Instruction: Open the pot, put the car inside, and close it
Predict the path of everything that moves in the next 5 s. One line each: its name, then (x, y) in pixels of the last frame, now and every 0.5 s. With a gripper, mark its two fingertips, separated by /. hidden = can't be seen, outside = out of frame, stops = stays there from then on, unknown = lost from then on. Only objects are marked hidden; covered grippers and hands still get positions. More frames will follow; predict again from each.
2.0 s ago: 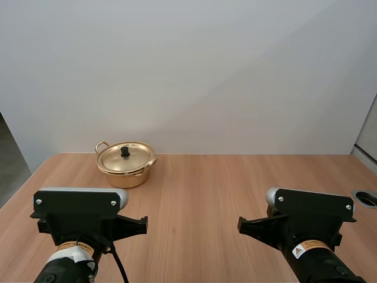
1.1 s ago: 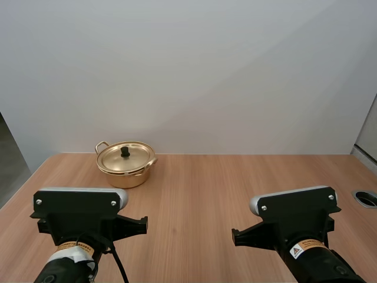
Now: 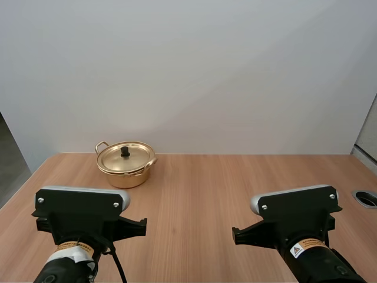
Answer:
gold lid with black knob: (125, 157) (125, 157) (125, 157) (125, 157) (125, 157) (126, 157) (130, 157) (127, 137) (117, 106) (106, 83) (103, 82)
robot's left gripper: (112, 196)/(112, 196) (102, 159)/(102, 159) (88, 81)/(88, 81) (94, 72)/(98, 73) (107, 103)/(135, 112) (119, 141)/(144, 142) (123, 147)/(144, 149) (126, 140)/(136, 140) (114, 87)/(125, 89) (101, 61)/(114, 63) (98, 64)/(112, 66)
robot's right gripper: (264, 204)/(264, 204) (294, 119)/(294, 119) (308, 50)/(308, 50) (281, 134)/(282, 134) (272, 178)/(307, 174) (277, 194)/(313, 189) (286, 198)/(324, 192) (287, 203)/(325, 197) (283, 214)/(321, 215) (273, 215)/(307, 215) (269, 230)/(300, 229)

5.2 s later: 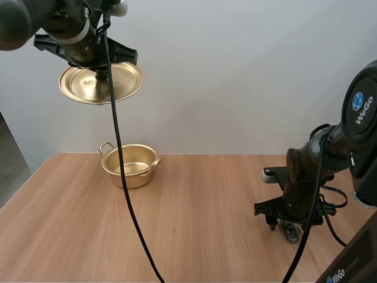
gold lid with black knob: (101, 82) (93, 74) (56, 54) hidden hidden hidden hidden hidden hidden (72, 114) (94, 127)
gray toy car: (289, 230) (289, 227) (266, 185) (204, 140) (149, 140) (133, 159) (131, 160) (130, 165) (128, 172) stops
robot's left gripper: (98, 64)/(112, 66) (93, 56)/(108, 59) (54, 23)/(76, 28) outside outside outside outside outside outside (65, 91)/(82, 92) (105, 148)/(116, 148)
robot's right gripper: (272, 229)/(302, 229) (277, 232)/(291, 232) (262, 175)/(275, 176) (188, 126)/(200, 126) (132, 135)/(143, 132) (120, 154)/(130, 151) (121, 157)/(130, 154) (111, 150)/(130, 142) (148, 108)/(149, 108) (173, 23)/(173, 23) outside

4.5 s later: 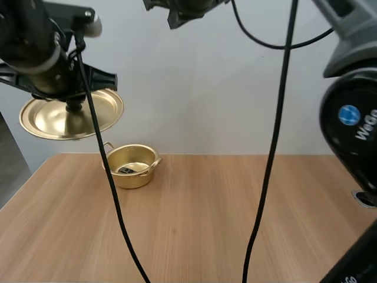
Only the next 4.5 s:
gold lid with black knob: (72, 114) (94, 127) (116, 140) (130, 150) (131, 155) stops
robot's left gripper: (65, 91)/(82, 92) (105, 148)/(116, 148) (126, 123)/(136, 123) (128, 141)/(138, 142) (128, 147)/(137, 148) (129, 153)/(138, 154) (122, 139)/(143, 147) (114, 86)/(116, 86) (85, 15)/(86, 15) (89, 77)/(90, 77)
robot's right gripper: (173, 23)/(173, 23) outside outside outside outside outside outside outside outside (283, 43)/(283, 43)

